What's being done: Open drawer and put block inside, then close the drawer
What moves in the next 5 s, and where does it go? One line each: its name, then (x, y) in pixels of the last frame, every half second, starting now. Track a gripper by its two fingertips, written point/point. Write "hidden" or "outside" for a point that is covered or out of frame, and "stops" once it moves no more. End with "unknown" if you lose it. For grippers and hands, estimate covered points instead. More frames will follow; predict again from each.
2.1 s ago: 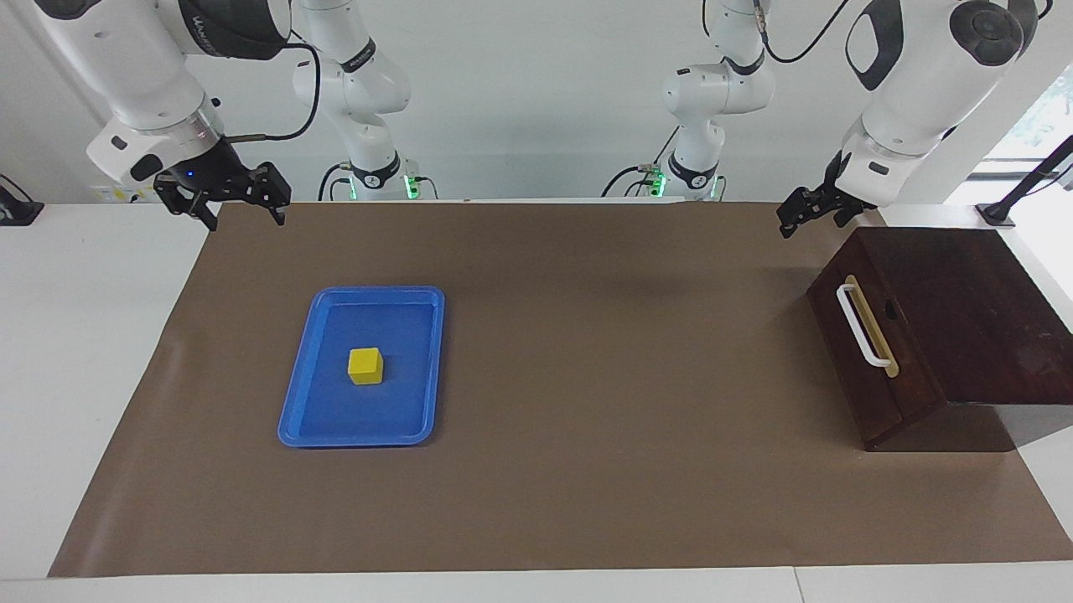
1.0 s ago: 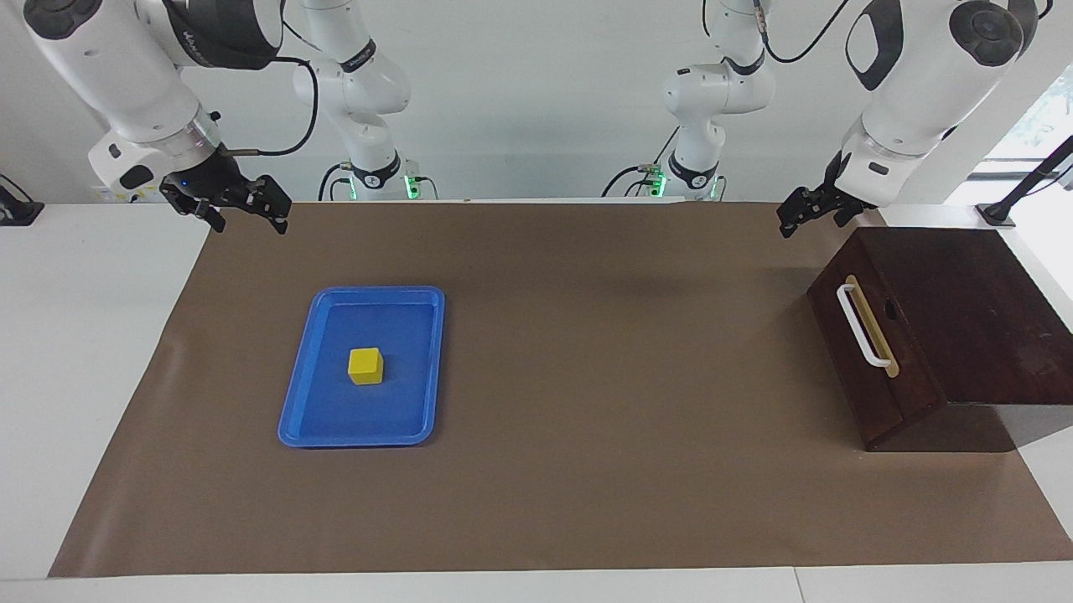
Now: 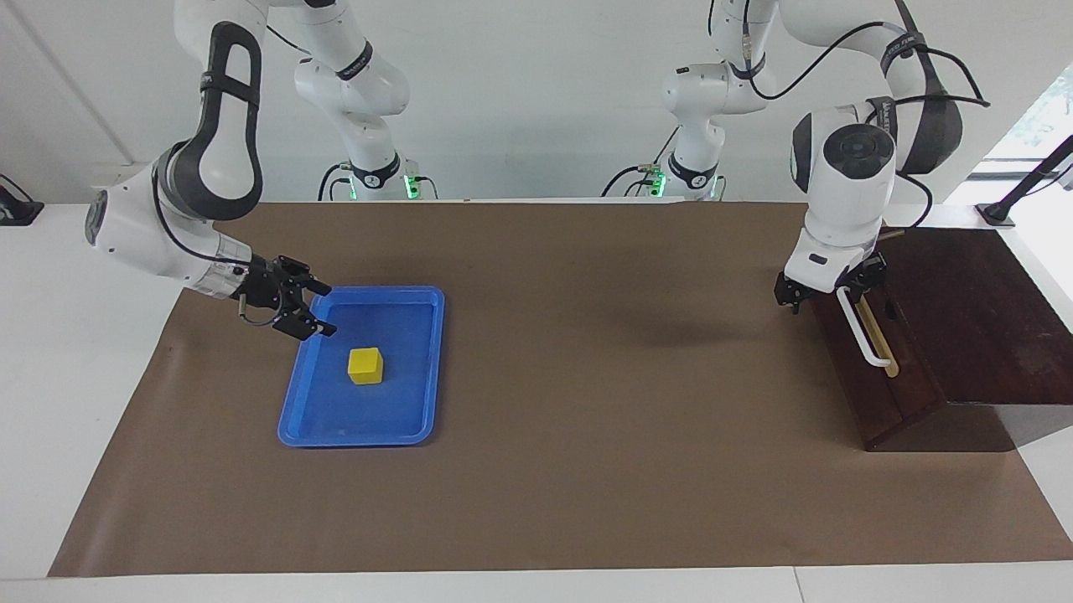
yellow block: (365, 365) (365, 365) (365, 365) (366, 364) (367, 360) (371, 360) (422, 351) (520, 333) (572, 320) stops
wooden drawer with white handle: (922, 330) (922, 330) (919, 330) (868, 332) (845, 333) stops
robot's left gripper: (798, 308)/(854, 297) (811, 334)/(865, 324) (806, 338)/(859, 330) (734, 340)/(786, 335) (717, 333)/(770, 327) (708, 305)/(758, 288) (693, 322)/(721, 288) (679, 343)/(673, 299) (603, 333)/(587, 291) (590, 344)/(573, 302) (583, 341)/(573, 316)
robot's right gripper: (328, 294)/(333, 330) (347, 319)/(347, 359) (348, 335)/(347, 375) (357, 338)/(358, 377) (361, 349)/(361, 372) (358, 352)/(358, 375) (416, 337)/(418, 364) (520, 321)/(525, 348) (565, 307)/(571, 332) stops

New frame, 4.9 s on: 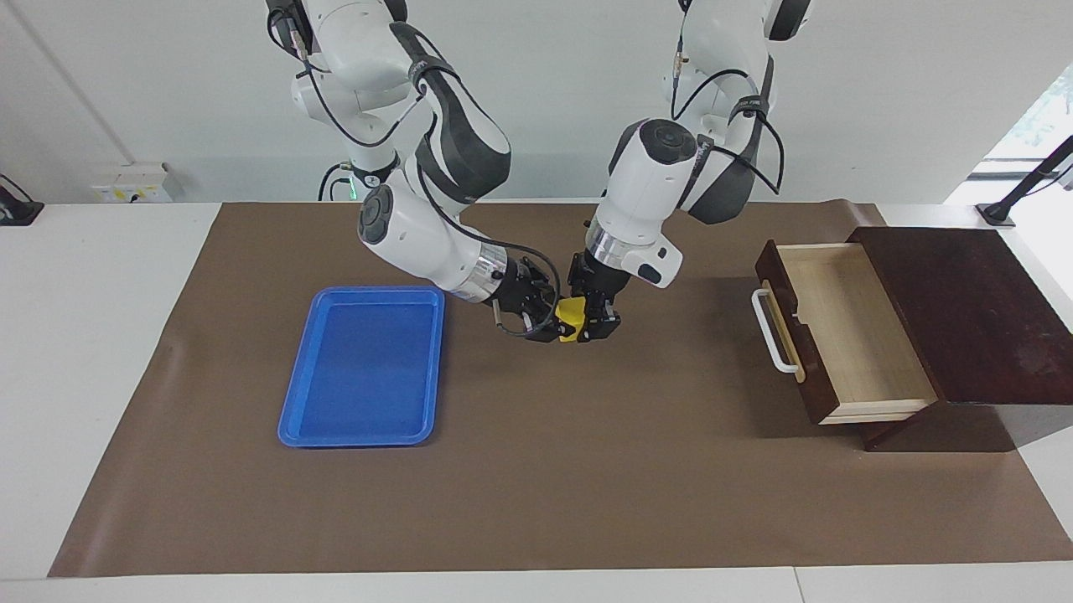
yellow block: (572, 318) (572, 318) (673, 311) (842, 295) (825, 314) (823, 314) (832, 314) (854, 311) hidden hidden hidden
wooden drawer with white handle: (845, 333) (845, 333) (845, 333) (845, 333) (845, 333) (845, 333) (851, 333) (874, 330) (912, 329) (922, 330) (922, 330)
robot's left gripper: (583, 342)/(572, 314) (583, 340)/(573, 315) (692, 333)/(682, 305) (865, 313)/(847, 286) (830, 334)/(815, 310) (849, 329)/(824, 288) (764, 335)/(754, 291) (804, 344)/(791, 301) (884, 341)/(866, 298) (882, 341)/(868, 299) (827, 289)/(856, 256)
robot's right gripper: (564, 306)/(570, 331) (563, 304)/(569, 332) (522, 292)/(528, 339) (394, 286)/(418, 321) (274, 271)/(326, 279) (224, 218)/(286, 219) (221, 233)/(281, 234) (215, 222)/(275, 222) stops

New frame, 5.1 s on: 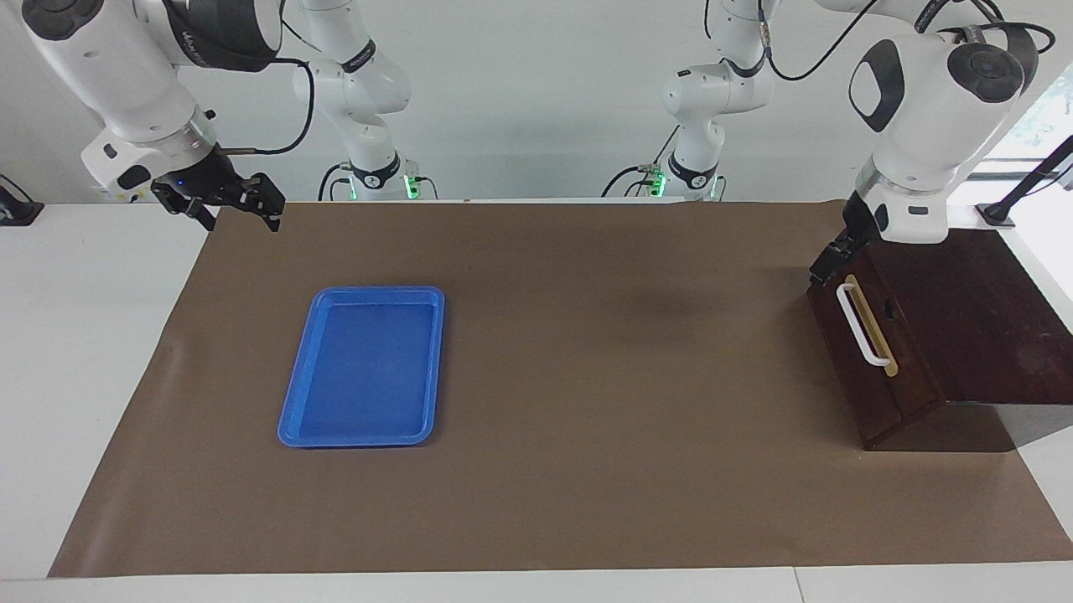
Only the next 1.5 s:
robot's left gripper: (818, 280)/(852, 251) (796, 246)/(845, 232) (793, 240)/(844, 229) (793, 234)/(845, 223)

